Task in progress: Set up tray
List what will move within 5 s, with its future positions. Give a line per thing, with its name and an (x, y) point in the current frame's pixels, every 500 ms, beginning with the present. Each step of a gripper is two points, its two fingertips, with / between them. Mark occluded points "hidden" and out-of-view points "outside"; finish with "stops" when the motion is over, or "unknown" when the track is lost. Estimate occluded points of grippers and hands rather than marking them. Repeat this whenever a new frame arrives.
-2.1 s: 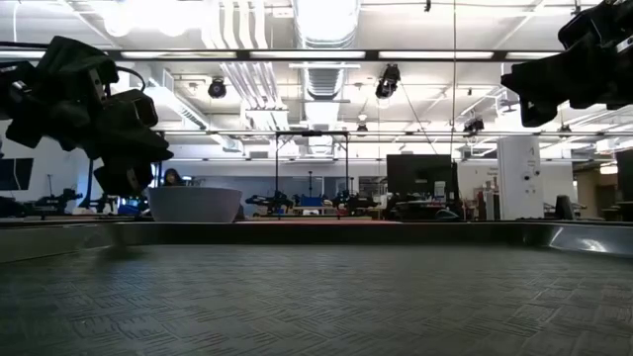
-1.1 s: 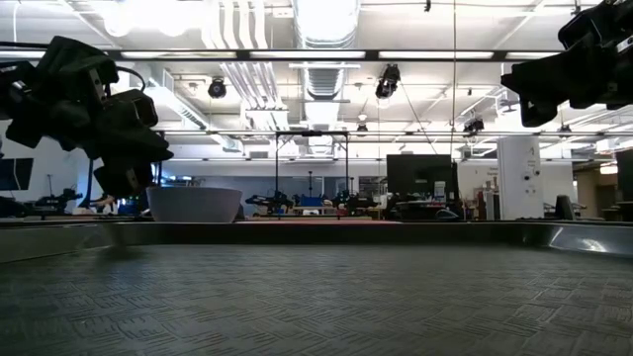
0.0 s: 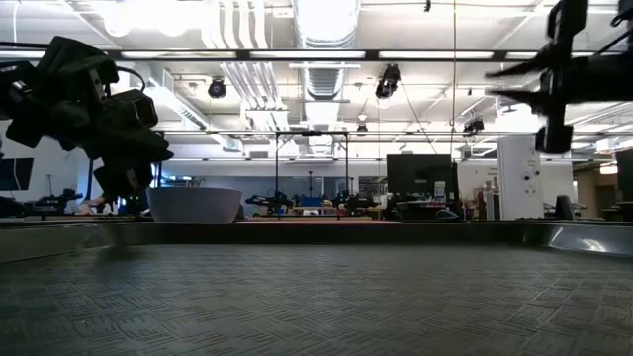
robot's left gripper: (169, 155)/(168, 150) (169, 155)/(168, 150) (170, 153)/(169, 149) (179, 143)/(178, 139) (208, 95)/(208, 90) (99, 75)/(96, 67) outside outside outside outside outside
robot's right gripper: (483, 84)/(482, 94) (499, 151)/(508, 159) (478, 135)/(489, 144) (409, 103)/(420, 118) (406, 116)/(417, 130) (406, 116)/(417, 130) (408, 121)/(418, 133) (416, 137)/(425, 148) (419, 144)/(428, 154) stops

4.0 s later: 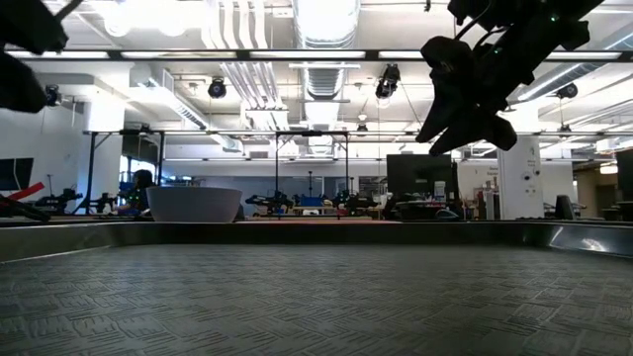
pink mug: hidden hidden hidden (132, 142) (141, 166) (156, 188) (159, 193) stops
coral red plate: (318, 223) (318, 223) (318, 223) (318, 223) (318, 223) (318, 223) (318, 223) (318, 223) (331, 190) (391, 121) (406, 200)
robot's left gripper: outside outside outside (160, 126)/(160, 126) (174, 150)/(174, 150) (187, 164)/(175, 160) (189, 102)/(174, 88) (188, 92)/(179, 78) (176, 96)/(166, 82) (183, 92)/(179, 90) (188, 126)/(185, 124)
robot's right gripper: (419, 144)/(428, 154) (418, 145)/(428, 155) (417, 145)/(427, 154) (415, 140)/(424, 150) (414, 142)/(424, 151) (413, 183)/(431, 198) (379, 224)/(402, 241) (367, 228)/(376, 236) (389, 185)/(389, 185) (453, 107)/(453, 107) (453, 135)/(455, 138)

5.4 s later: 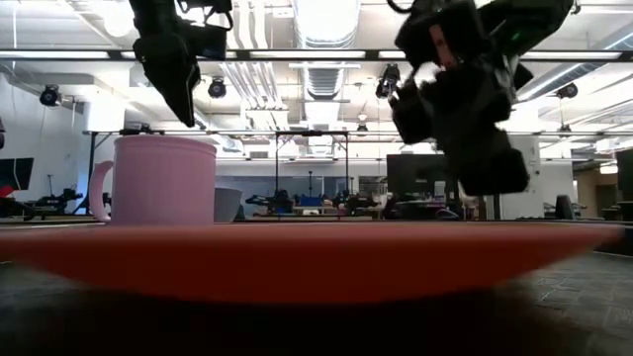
lavender gray bowl: (195, 206) (195, 206) (195, 206) (195, 206) (237, 125) (269, 66) (296, 51) (293, 94) (293, 141) (293, 170) (293, 170)
robot's left gripper: (190, 123)/(187, 122) (196, 143)/(190, 144) (191, 182)/(183, 185) (198, 200)/(194, 204) (218, 145)/(218, 145) (262, 24)/(262, 24) outside (312, 43)/(312, 43) (310, 119)/(311, 116) (295, 20)/outside (254, 0)/outside
robot's right gripper: (447, 158)/(454, 175) (453, 158)/(469, 178) (459, 116)/(463, 140) (458, 115)/(463, 140) (450, 112)/(463, 139) (434, 100)/(451, 126) (486, 85)/(498, 109) (497, 74)/(504, 99) (520, 117)/(531, 133) (518, 128)/(529, 141) (501, 119)/(513, 133)

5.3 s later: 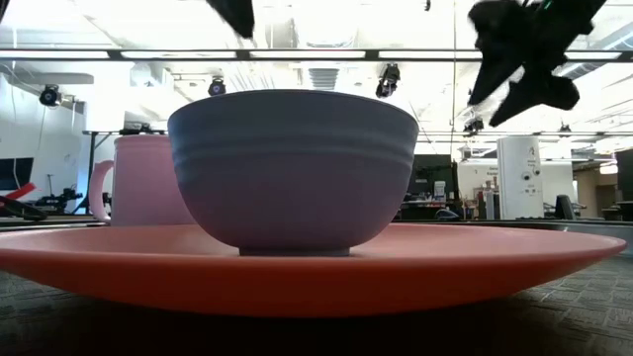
folded light teal napkin: hidden hidden hidden hidden hidden hidden hidden hidden (477, 202) (492, 133) (573, 48)
robot's left gripper: (247, 41)/(249, 37) (251, 81)/(252, 75) (242, 106)/(244, 103) (250, 101)/(253, 97) (246, 110)/(249, 106) (246, 110)/(249, 106) (246, 110)/(249, 106) (246, 110)/(249, 106) (247, 110)/(249, 106) (242, 125)/(244, 122) (243, 125)/(245, 122)
robot's right gripper: (469, 113)/(487, 129) (469, 205)/(493, 207) (460, 231)/(483, 232) (449, 241)/(470, 242) (428, 232)/(448, 234) (435, 238)/(452, 239) (438, 239)/(449, 240) (441, 239)/(441, 239) (445, 178)/(445, 178) (479, 86)/(479, 86) (528, 23)/(529, 23)

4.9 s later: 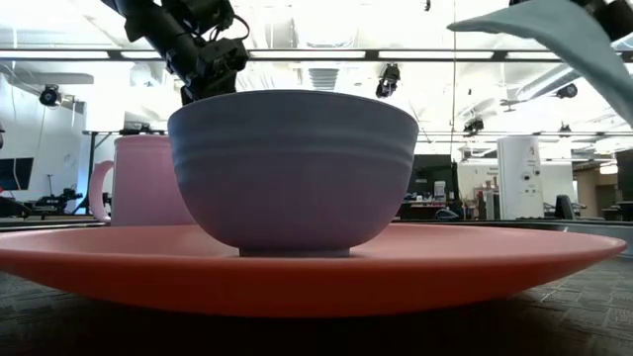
pink mug: (159, 193) (159, 193) (159, 193) (159, 193) (159, 193) (155, 193) (144, 193) (133, 193) (100, 193) (100, 193) (88, 193)
coral red plate: (305, 266) (305, 266) (305, 266) (305, 266) (305, 266) (291, 266) (259, 265) (226, 264) (188, 258) (188, 258) (173, 259)
lavender gray bowl: (293, 170) (293, 170) (293, 170) (293, 170) (293, 170) (285, 170) (264, 171) (243, 172) (207, 173) (207, 173) (191, 173)
folded light teal napkin: (569, 44) (585, 75) (584, 134) (590, 212) (596, 231) (600, 246) (593, 252) (586, 259) (556, 263) (556, 263) (540, 264)
dark textured tray: (318, 282) (318, 282) (318, 282) (318, 282) (318, 282) (314, 282) (302, 281) (291, 281) (269, 278) (269, 278) (258, 278)
robot's left gripper: (243, 125)/(245, 122) (243, 125)/(245, 122) (242, 126)/(244, 123) (240, 128)/(242, 125) (241, 127)/(242, 124) (241, 127)/(242, 124) (242, 126)/(244, 123) (235, 131)/(236, 129) (227, 136)/(228, 134) stops
robot's right gripper: (517, 21)/(517, 22) outside (557, 86)/(558, 87) (557, 193)/(558, 193) (538, 196)/(570, 210) (569, 126)/(566, 152) outside outside (506, 210)/(474, 219) (529, 246)/(490, 245) (433, 260)/(415, 249)

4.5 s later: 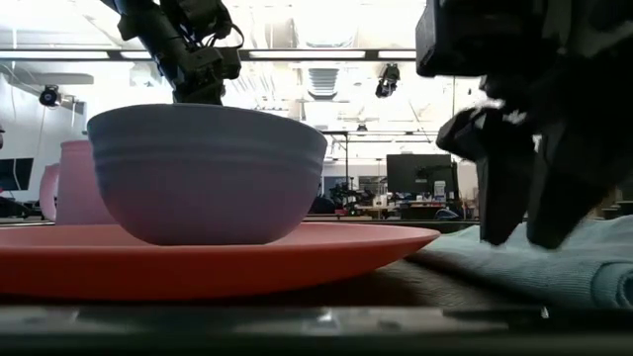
pink mug: (100, 193) (88, 193) (76, 193) (69, 193) stops
coral red plate: (188, 258) (173, 259) (158, 260) (148, 260) stops
lavender gray bowl: (207, 173) (191, 173) (176, 173) (166, 173) stops
folded light teal napkin: (556, 263) (540, 264) (524, 265) (522, 266) (542, 267) stops
dark textured tray: (269, 278) (258, 278) (248, 279) (241, 279) stops
robot's right gripper: (529, 246)/(490, 245) (433, 260)/(415, 249) (449, 235)/(434, 231) (558, 277)/(508, 269) (548, 207)/(509, 206) (559, 158)/(553, 155) outside (605, 200)/outside (573, 224)/(611, 219) (593, 249)/(626, 246) (582, 251)/(600, 250)

